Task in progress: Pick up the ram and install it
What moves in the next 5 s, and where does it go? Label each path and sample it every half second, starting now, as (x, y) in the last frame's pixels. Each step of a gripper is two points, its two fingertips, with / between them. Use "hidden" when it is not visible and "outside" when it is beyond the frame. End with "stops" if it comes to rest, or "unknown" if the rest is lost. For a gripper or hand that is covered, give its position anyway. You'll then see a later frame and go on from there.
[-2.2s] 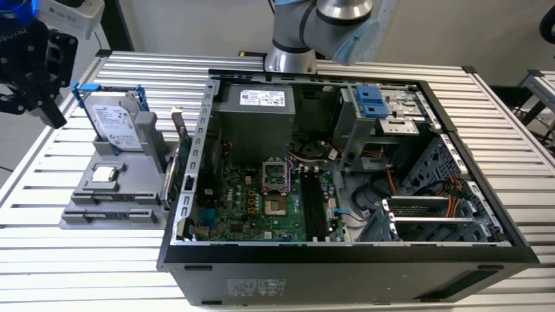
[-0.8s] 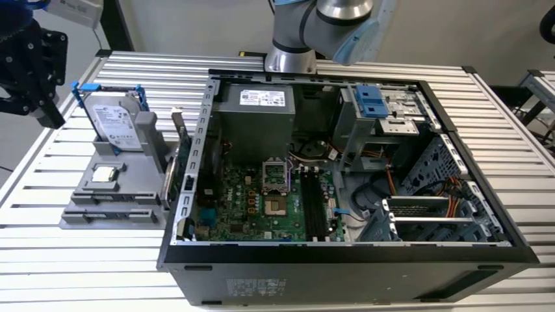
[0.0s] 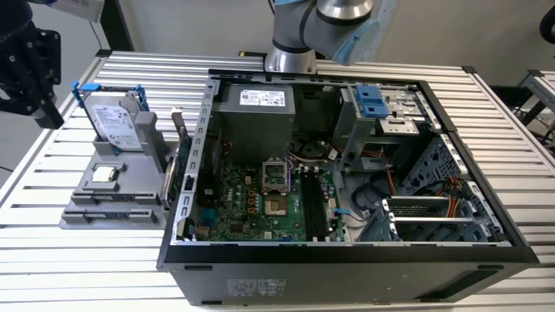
gripper: (52, 124)/(52, 124) (52, 125)/(52, 125) (56, 122)/(56, 122) (58, 120)/(58, 120) (58, 120)/(58, 120) (64, 89)/(40, 140) (63, 89)/(40, 140) (66, 92)/(43, 143) (70, 96)/(46, 146) stops

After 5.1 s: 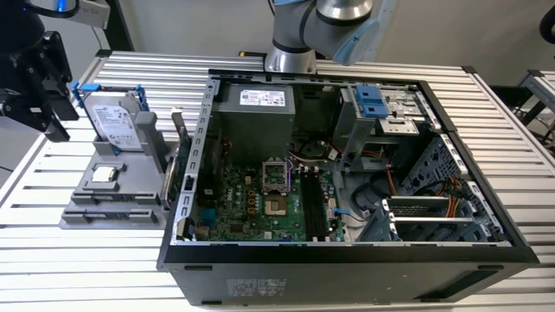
gripper: (71, 98)/(47, 148) (72, 101)/(49, 151) (73, 102)/(50, 153) (74, 103)/(51, 153) (74, 104)/(51, 154) (74, 105)/(52, 155) (75, 105)/(52, 155) (76, 107)/(53, 157) (76, 108)/(54, 158) stops

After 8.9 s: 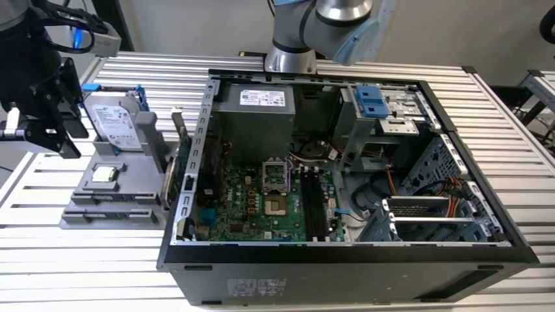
gripper: (81, 117)/(60, 166) (82, 118)/(61, 167) (82, 119)/(62, 168) (84, 121)/(64, 170) (84, 122)/(64, 171) (85, 123)/(65, 172) (86, 126)/(67, 175) (89, 130)/(71, 178) (93, 132)/(74, 180) (97, 136)/(75, 184) (99, 140)/(78, 188)

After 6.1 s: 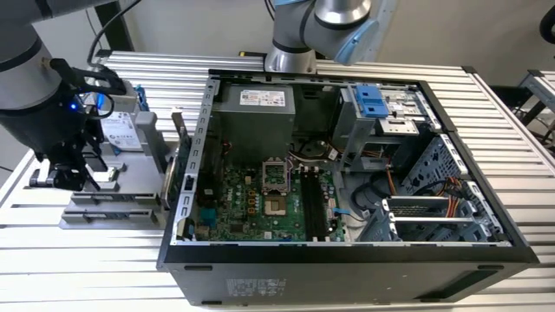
gripper: (102, 153)/(81, 201) (103, 159)/(83, 207) (104, 163)/(85, 212) (106, 168)/(87, 216) (108, 171)/(90, 220) (110, 176)/(91, 224) (111, 179)/(94, 227) (113, 182)/(96, 229) (115, 185)/(98, 232) stops

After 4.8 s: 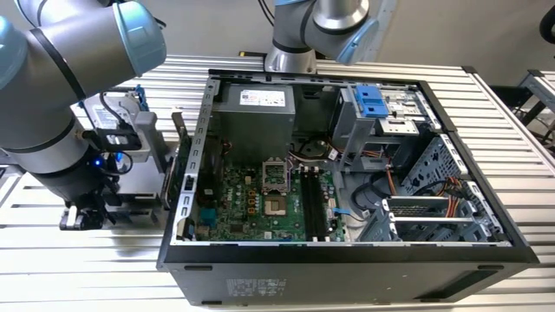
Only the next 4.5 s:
RAM stick: (109, 216) (109, 216) (110, 215) (110, 213) (110, 213) (110, 213) (110, 213) (107, 210) (105, 206) (101, 202)
gripper: (116, 189)/(99, 236) (116, 190)/(100, 237) (111, 215)/(111, 215) (111, 215)/(111, 215) (111, 215)/(111, 215) (111, 215)/(111, 215) (111, 215)/(111, 215) (109, 212)/(109, 212) (106, 208)/(106, 208) (103, 204)/(103, 204)

